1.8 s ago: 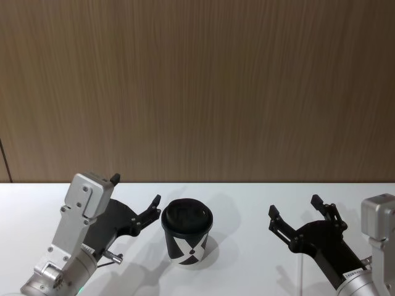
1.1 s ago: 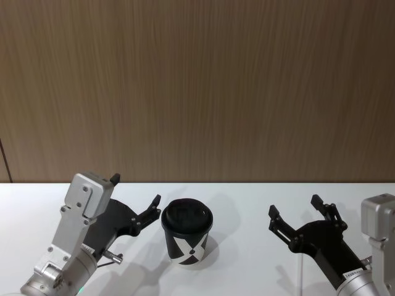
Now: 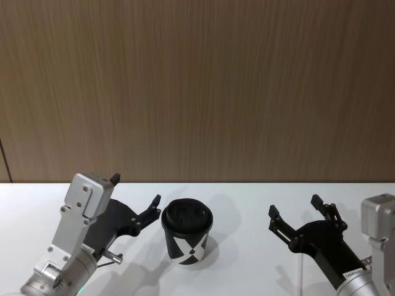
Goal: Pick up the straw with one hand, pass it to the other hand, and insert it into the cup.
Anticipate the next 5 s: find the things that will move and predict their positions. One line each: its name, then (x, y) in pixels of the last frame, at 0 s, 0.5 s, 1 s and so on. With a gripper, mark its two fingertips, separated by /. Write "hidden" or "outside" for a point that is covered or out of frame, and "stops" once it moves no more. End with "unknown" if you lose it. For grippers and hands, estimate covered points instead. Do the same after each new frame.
robot's right gripper: (274, 210)/(315, 199) (274, 210)/(315, 199) (274, 210)/(315, 199) (274, 210)/(315, 199) (277, 210)/(318, 199) (279, 220)/(320, 211) (284, 244)/(324, 237) (292, 264)/(332, 257) (289, 282)/(329, 272) (289, 289)/(328, 280) (289, 292)/(328, 283)

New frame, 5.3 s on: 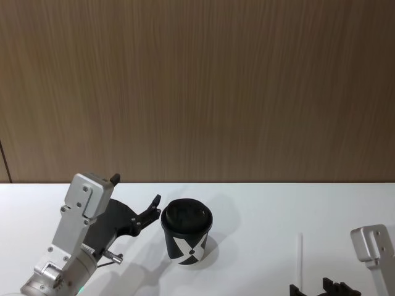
white drinking straw: (300, 271) (300, 271) (300, 271) (298, 271) (296, 264) (299, 239) (295, 201) (274, 163) (252, 141) (225, 138) (191, 155)
robot's right gripper: (292, 292)/(325, 285) (301, 294)/(317, 291) outside/(314, 295) (307, 295)/(310, 294) (307, 291)/(309, 290) (312, 263)/(313, 263) (308, 226)/(310, 225) (289, 190)/(290, 190) (270, 171)/(271, 170) (245, 172)/(246, 171) (216, 191)/(217, 190)

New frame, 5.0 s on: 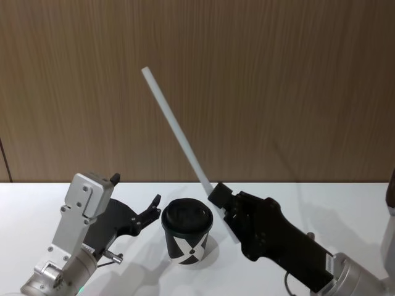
white drinking straw: (191, 155) (181, 158) (178, 157) stops
robot's left gripper: (117, 175)/(157, 196) (117, 175)/(157, 196) (118, 173)/(157, 194) (111, 160)/(150, 182) (106, 157)/(143, 178) (106, 152)/(139, 171) (113, 149)/(141, 168) (127, 151)/(147, 173) (137, 146)/(150, 169) (135, 129)/(142, 146) (138, 119)/(140, 132)
robot's right gripper: (216, 191)/(217, 190) (205, 194)/(205, 193) (201, 193)/(202, 192) stops

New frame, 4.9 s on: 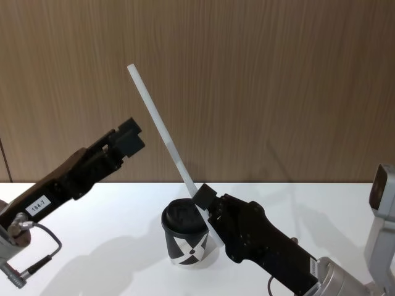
white drinking straw: (177, 155) (177, 155) (177, 155) (177, 155) (177, 155) (176, 155) (173, 155) (171, 151) (170, 153) (172, 164) (179, 167)
robot's left gripper: (137, 120)/(139, 134) (145, 117)/(145, 127) (154, 118)/(154, 127) (157, 115)/(158, 121) (164, 112)/(164, 117) (166, 112)/(165, 114) (159, 110)/(159, 111) (157, 107)/(157, 107) (155, 108)/(155, 108) (159, 130)/(159, 130) (177, 136)/(178, 137)
robot's right gripper: (200, 193)/(201, 192) (200, 193)/(201, 192) (200, 193)/(201, 192) (200, 193)/(201, 192) (200, 193)/(201, 192) (200, 193)/(201, 192) (200, 192)/(201, 192) (197, 193)/(200, 189) (189, 197)/(202, 181) (186, 204)/(207, 178) (186, 204)/(207, 178)

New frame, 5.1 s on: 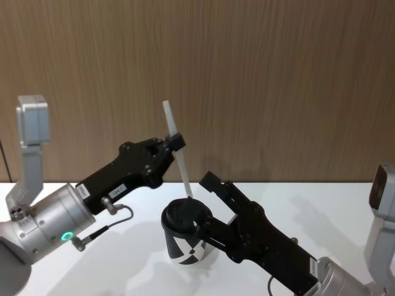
white drinking straw: (182, 165) (186, 157) (182, 155) (179, 155) (178, 156) (181, 156) (184, 156) (200, 154) (219, 152) (219, 147) (212, 146)
robot's left gripper: (181, 134)/(182, 135) (188, 125)/(189, 126) (180, 121)/(182, 121) (179, 123)/(180, 124) (178, 124)/(180, 124) (182, 124)/(183, 124) (185, 125)/(186, 125) (204, 125)/(205, 126) (221, 123)/(222, 124) (222, 119)/(223, 120) (213, 118)/(214, 118)

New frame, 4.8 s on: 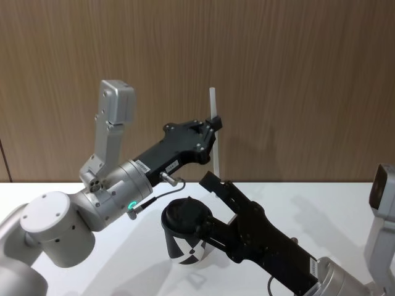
white drinking straw: (215, 146) (208, 147) (201, 151) (198, 153) (196, 155) (197, 156) (199, 157) (200, 159) (200, 162) (199, 171) (200, 186)
robot's left gripper: (216, 117)/(218, 118) (209, 119)/(210, 119) (203, 122)/(205, 123) (200, 124)/(201, 125) (198, 126)/(199, 126) (198, 127)/(199, 128) (201, 128)/(202, 128) (201, 129)/(202, 130) (202, 134)/(203, 135) (202, 140)/(203, 141) (196, 140)/(208, 146)

